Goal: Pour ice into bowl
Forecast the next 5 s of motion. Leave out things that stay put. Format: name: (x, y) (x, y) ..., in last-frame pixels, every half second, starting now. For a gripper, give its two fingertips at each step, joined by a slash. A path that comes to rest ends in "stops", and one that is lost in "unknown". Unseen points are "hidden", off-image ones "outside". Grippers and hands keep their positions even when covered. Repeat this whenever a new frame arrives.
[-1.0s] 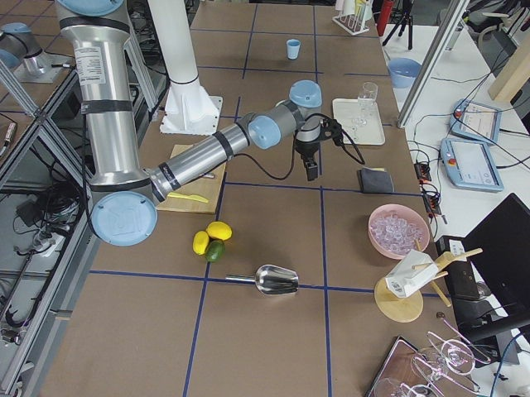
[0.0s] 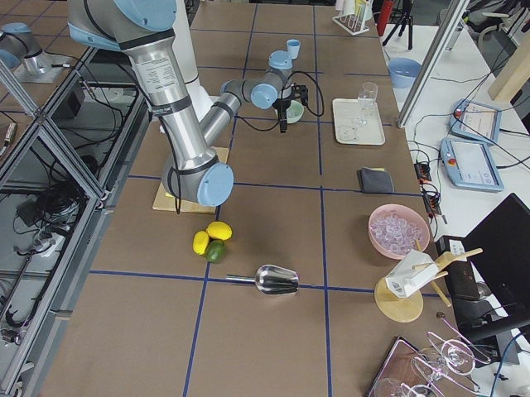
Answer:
light green bowl: (289, 111) (289, 111) (289, 111) (288, 111) (287, 110) (287, 111) (290, 116) (291, 129) (289, 159) (287, 183) (288, 187)
robot's right gripper: (280, 117)/(283, 133) (284, 110)/(285, 124) (289, 111)/(290, 121) (287, 116)/(287, 120) (285, 118)/(285, 122) (287, 119)/(287, 120) (291, 122)/(291, 123) (296, 141)/(296, 142) (293, 174)/(293, 175) (288, 194)/(288, 195) (290, 207)/(290, 209)

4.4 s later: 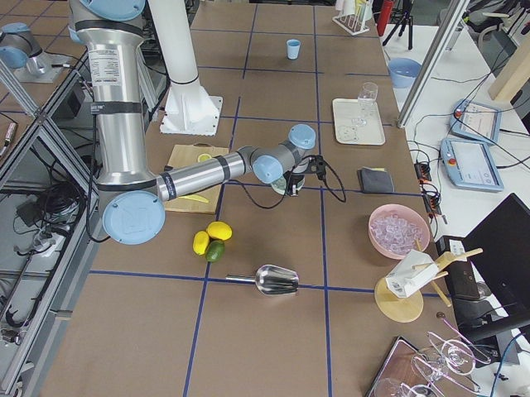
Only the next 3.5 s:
robot's right gripper: (289, 192)/(289, 193) (289, 206)/(289, 207) (293, 208)/(294, 211) (300, 198)/(303, 219) (310, 221)/(318, 245) (295, 261)/(303, 290) (281, 273)/(286, 304) (286, 273)/(288, 303)

